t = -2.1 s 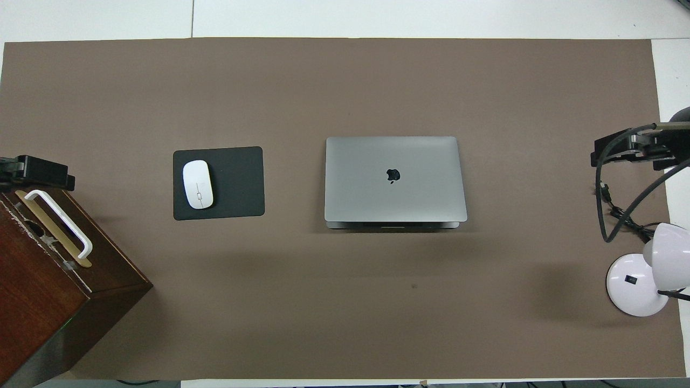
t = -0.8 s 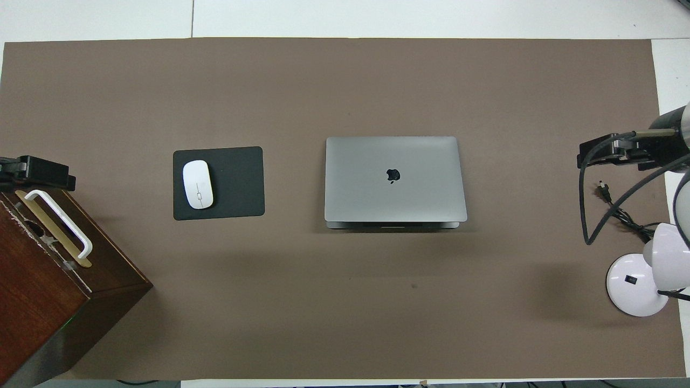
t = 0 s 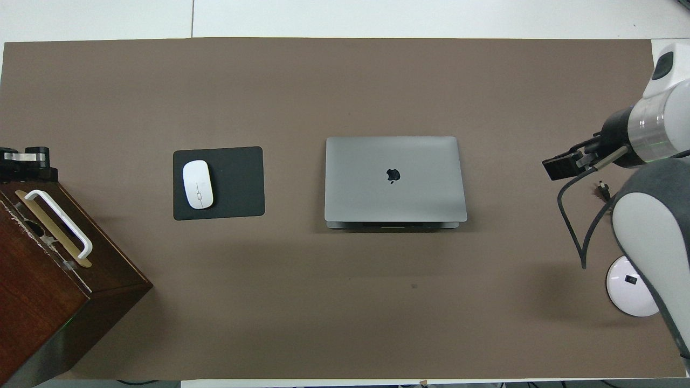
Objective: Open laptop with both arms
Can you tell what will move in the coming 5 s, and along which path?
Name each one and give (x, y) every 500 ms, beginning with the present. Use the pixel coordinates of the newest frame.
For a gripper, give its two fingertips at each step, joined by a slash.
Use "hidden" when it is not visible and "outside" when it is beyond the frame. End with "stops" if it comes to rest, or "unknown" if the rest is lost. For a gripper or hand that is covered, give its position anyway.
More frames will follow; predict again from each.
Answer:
robot's left gripper: (50, 175)/(50, 175) (76, 156)/(76, 156) (132, 166)/(132, 166) (200, 222)/(200, 221) (239, 245)/(239, 245) (273, 246)/(273, 246) (301, 242)/(301, 242) (315, 242)/(315, 241) (323, 232)/(323, 232) (330, 223)/(329, 223) (332, 219)/(332, 219)
robot's right gripper: (597, 140)/(549, 165) (560, 137)/(521, 173) (524, 145)/(490, 184) (507, 152)/(477, 192) (482, 168)/(458, 207) (450, 189)/(428, 227) (446, 193)/(425, 229) (439, 199)/(418, 234) (434, 200)/(414, 235) stops

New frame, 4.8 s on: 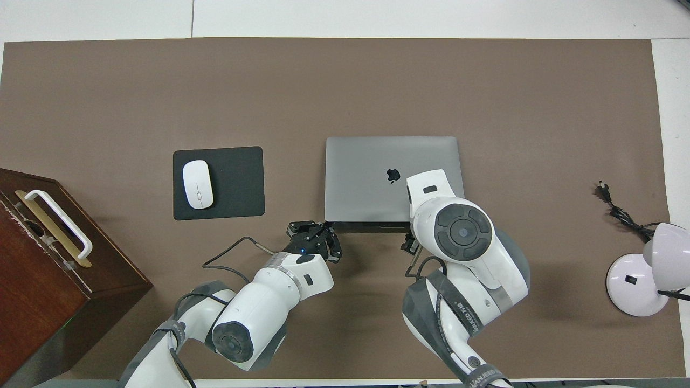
robot's right gripper: (432, 200)/(412, 234) (430, 198)/(411, 232) (430, 197)/(410, 232) (427, 195)/(408, 229) (427, 188)/(408, 222) (428, 184)/(407, 218) (432, 162)/(410, 196) (443, 143)/(418, 178) (458, 122)/(430, 158) (470, 101)/(440, 137) (478, 87)/(447, 122)

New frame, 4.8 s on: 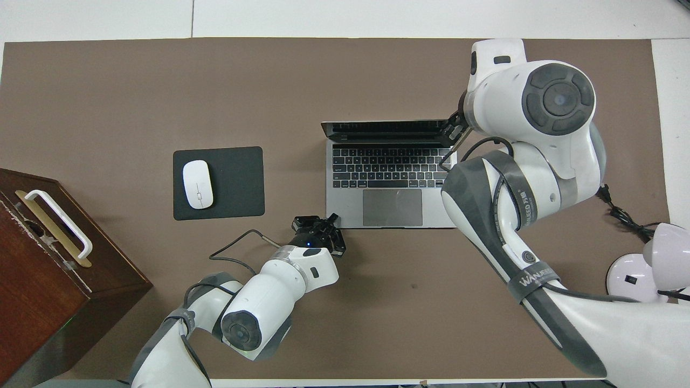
silver laptop: (395, 175) (395, 166) (396, 157) (396, 151) stops
robot's left gripper: (335, 215)/(335, 215) (335, 215)/(335, 215) (335, 215)/(335, 215) (335, 215)/(335, 215) (335, 215)/(335, 215) (335, 215)/(335, 214) (337, 203)/(337, 203) (321, 199)/(321, 198) (302, 197)/(302, 197) (250, 195)/(250, 195) (195, 204)/(175, 201)
robot's right gripper: (477, 90)/(445, 126) (479, 80)/(447, 115) (484, 62)/(450, 94) (478, 53)/(444, 84) (480, 63)/(446, 93) (496, 87)/(460, 116) (520, 127)/(474, 144) (575, 168)/(522, 179) (595, 206)/(537, 212) (616, 200)/(558, 202) (621, 190)/(564, 190)

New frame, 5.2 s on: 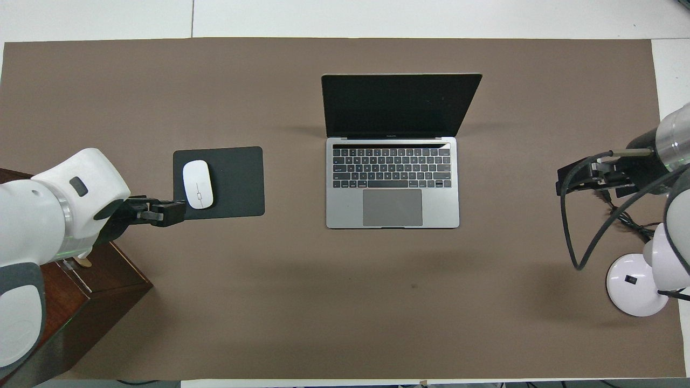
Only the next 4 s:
robot's left gripper: (181, 204)/(146, 200) (137, 188)/(84, 184) (77, 185)/(16, 181) (55, 188)/outside (55, 210)/outside (59, 201)/outside (56, 187)/outside (56, 183)/outside (56, 181)/outside
robot's right gripper: (617, 190)/(561, 189) (616, 190)/(560, 189) (633, 189)/(577, 185) (641, 185)/(584, 180) (661, 181)/(603, 173) (659, 180)/(601, 173) (663, 173)/(605, 168) (664, 167)/(606, 162) (664, 167)/(606, 162)

